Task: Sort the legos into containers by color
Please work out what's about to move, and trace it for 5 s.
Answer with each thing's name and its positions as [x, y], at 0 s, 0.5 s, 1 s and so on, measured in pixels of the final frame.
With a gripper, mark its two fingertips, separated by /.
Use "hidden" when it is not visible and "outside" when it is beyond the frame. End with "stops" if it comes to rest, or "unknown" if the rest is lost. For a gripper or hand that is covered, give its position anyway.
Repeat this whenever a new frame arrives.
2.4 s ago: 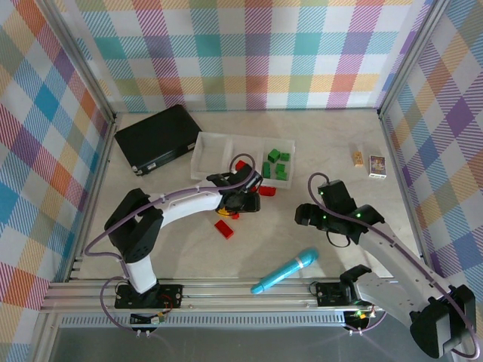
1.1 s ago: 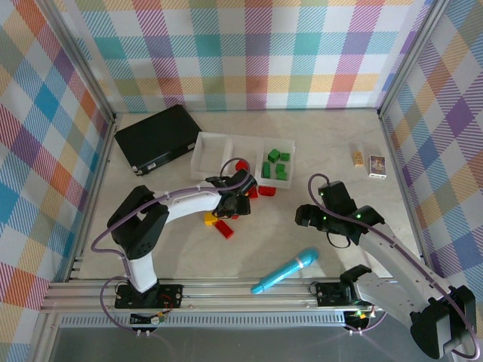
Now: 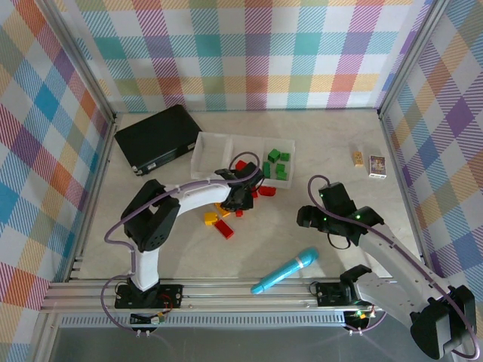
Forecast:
red lego brick: [239, 209] [211, 164] [217, 160] [239, 154] [248, 157] stops
robot's left gripper: [236, 204]/[242, 204] [210, 158]/[215, 158] [216, 157]/[221, 156] [239, 147]/[245, 147] [242, 150]/[253, 149] [232, 142]/[252, 143] [199, 187]/[221, 186] [196, 207]/[218, 206] [199, 215]/[218, 214] [204, 219]/[217, 218] [203, 214]/[214, 213]
robot's right gripper: [302, 217]/[323, 222] [314, 209]/[338, 215] [314, 208]/[339, 215] [312, 210]/[337, 217] [313, 209]/[338, 216] [316, 211]/[341, 219] [314, 217]/[339, 225] [310, 218]/[334, 226] [309, 218]/[333, 227] stops

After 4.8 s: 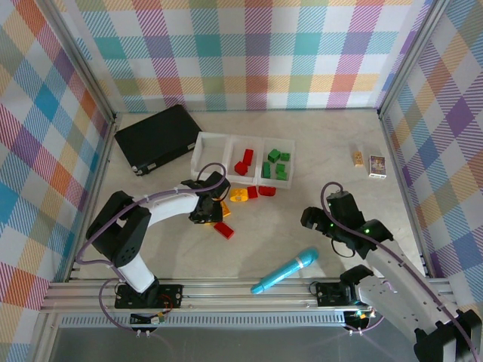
square yellow lego brick: [210, 219] hidden hidden [214, 155] hidden [213, 149] stops
robot's left gripper: [204, 218]/[215, 217] [200, 154]/[211, 151] [208, 148]/[219, 146] [208, 148]/[220, 147] [200, 140]/[218, 137] [197, 204]/[217, 197] [204, 227]/[221, 213] [213, 233]/[226, 222] [213, 233]/[220, 227] [213, 231]/[220, 227] [236, 174]/[245, 171]
robot's right gripper: [307, 217]/[331, 226] [303, 212]/[327, 221] [300, 213]/[324, 220] [299, 213]/[323, 219] [301, 213]/[325, 220] [295, 218]/[318, 225] [289, 219]/[312, 226] [289, 219]/[311, 225] [289, 220]/[313, 226] [294, 219]/[318, 225] [305, 213]/[331, 220]

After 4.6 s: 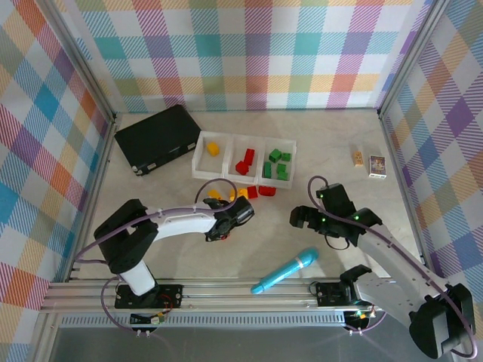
flat red lego brick: [222, 231] hidden [244, 158] [248, 155] stops
robot's left gripper: [214, 228]/[221, 223] [240, 160]/[249, 158] [238, 147]/[245, 148] [243, 146]/[252, 146] [232, 144]/[255, 146] [201, 178]/[226, 177] [202, 206]/[222, 196] [203, 203]/[217, 194] [207, 200]/[219, 192] [207, 199]/[214, 195] [205, 181]/[212, 178]
robot's right gripper: [295, 219]/[319, 225] [308, 210]/[334, 218] [315, 210]/[342, 218] [316, 212]/[343, 219] [317, 211]/[344, 219] [315, 212]/[341, 220] [312, 213]/[339, 221] stops

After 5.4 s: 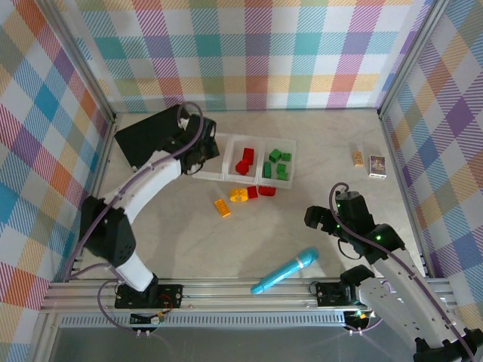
small yellow lego brick: hidden [212, 152] [212, 161] [212, 165] stops
robot's left gripper: [202, 150]/[210, 147] [206, 152]/[214, 150] [207, 154]/[218, 152] [199, 155]/[216, 151] [201, 197]/[228, 193] [201, 214]/[227, 206] [205, 218]/[230, 209] [212, 215]/[234, 207] [215, 211]/[227, 207] [217, 210]/[223, 208] [210, 197]/[217, 195]

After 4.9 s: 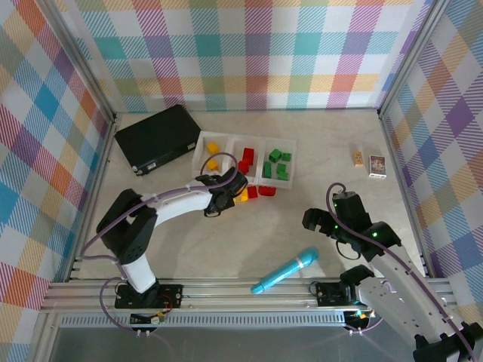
robot's left gripper: [212, 203]/[219, 201] [193, 165]/[201, 163] [208, 150]/[216, 149] [204, 149]/[219, 145] [199, 142]/[223, 136] [203, 163]/[228, 162] [223, 192]/[246, 200] [233, 188]/[248, 207] [235, 186]/[237, 211] [235, 185]/[236, 209] [238, 181]/[239, 202]

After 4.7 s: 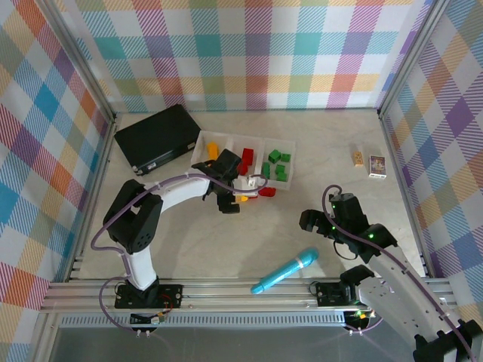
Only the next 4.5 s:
rounded yellow lego piece: [239, 195] [239, 195] [239, 195] [238, 195] [235, 196] hidden [210, 156] stops
robot's left gripper: [235, 182]/[236, 206] [239, 182]/[239, 203] [239, 187]/[238, 205] [240, 192]/[239, 200] [235, 185]/[236, 193] [212, 135]/[219, 140] [205, 142]/[212, 146] [199, 142]/[209, 146] [191, 138]/[209, 143] [194, 155]/[221, 166]

